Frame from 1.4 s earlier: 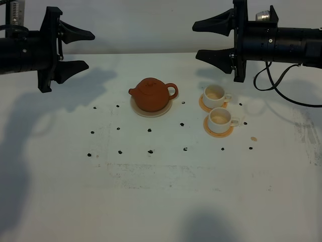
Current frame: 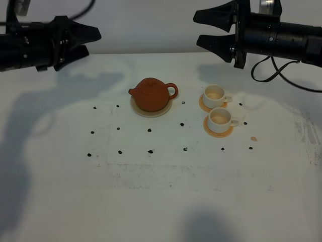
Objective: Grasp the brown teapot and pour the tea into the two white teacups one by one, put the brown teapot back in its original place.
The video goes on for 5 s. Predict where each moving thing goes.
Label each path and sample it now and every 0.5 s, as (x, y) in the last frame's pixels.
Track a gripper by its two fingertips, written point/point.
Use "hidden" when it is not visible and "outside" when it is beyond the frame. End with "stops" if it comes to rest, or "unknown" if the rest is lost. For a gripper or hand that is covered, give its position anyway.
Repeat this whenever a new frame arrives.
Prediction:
left gripper: (101, 36)/(89, 53) (78, 36)/(68, 48) (55, 36)/(46, 44) (33, 36)/(25, 39) (19, 57)/(14, 57) (16, 60)/(12, 62) (23, 65)/(22, 61) (52, 63)/(53, 55) (75, 53)/(75, 45) (80, 49)/(80, 40) (82, 48)/(81, 38)
right gripper: (193, 19)/(197, 43) outside outside outside (258, 3)/(262, 0) (283, 1)/(287, 0) outside outside outside outside outside

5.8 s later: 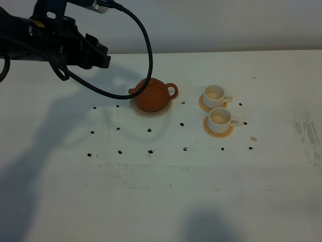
left gripper: (109, 62)/(107, 51) (114, 53)/(113, 43) (119, 49)/(117, 40) (142, 53)/(138, 42) (188, 54)/(178, 40) (191, 62)/(181, 51) (192, 70)/(182, 60) (196, 76)/(186, 66) (195, 80)/(185, 69) (193, 83)/(183, 72) (193, 83)/(183, 73)

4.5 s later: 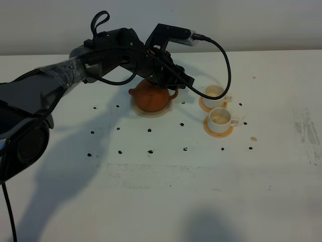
left gripper: (193, 83)/(183, 73) (193, 83)/(183, 73) (192, 84)/(183, 73) (191, 85)/(182, 74) (191, 85)/(182, 74) (193, 86)/(183, 75) (193, 87)/(184, 76) (192, 87)/(184, 76) (190, 88)/(182, 77) (191, 88)/(183, 77) (197, 90)/(190, 79)

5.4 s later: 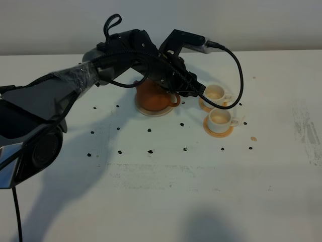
left gripper: (203, 91)/(196, 81) (203, 95)/(195, 84) (202, 97)/(194, 86) (203, 92)/(195, 81) (201, 93)/(194, 80) (200, 94)/(193, 82) (200, 96)/(193, 83) (196, 96)/(189, 85) (191, 98)/(185, 86) (184, 100)/(180, 87) (179, 103)/(175, 89)

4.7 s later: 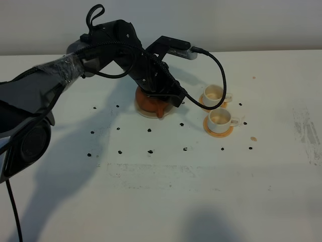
left gripper: (181, 101)/(177, 88) (177, 104)/(174, 90) (174, 107)/(171, 92) (170, 110)/(169, 95) (167, 112)/(167, 96) (167, 110)/(167, 93) (172, 112)/(170, 94) (167, 109)/(167, 89) (159, 103)/(161, 83) (159, 118)/(160, 98) (165, 137)/(163, 119)

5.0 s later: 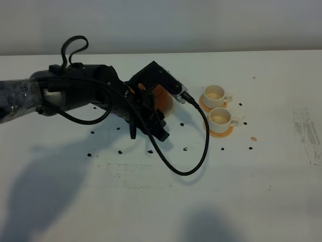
left gripper: (165, 138)/(163, 121) (164, 137)/(161, 120) (164, 136)/(159, 119) (161, 135)/(156, 118) (155, 135)/(151, 119) (150, 135)/(145, 119) (145, 129)/(140, 112) (140, 123)/(134, 106) (137, 118)/(131, 102) (141, 120)/(135, 103) (145, 122)/(139, 105)

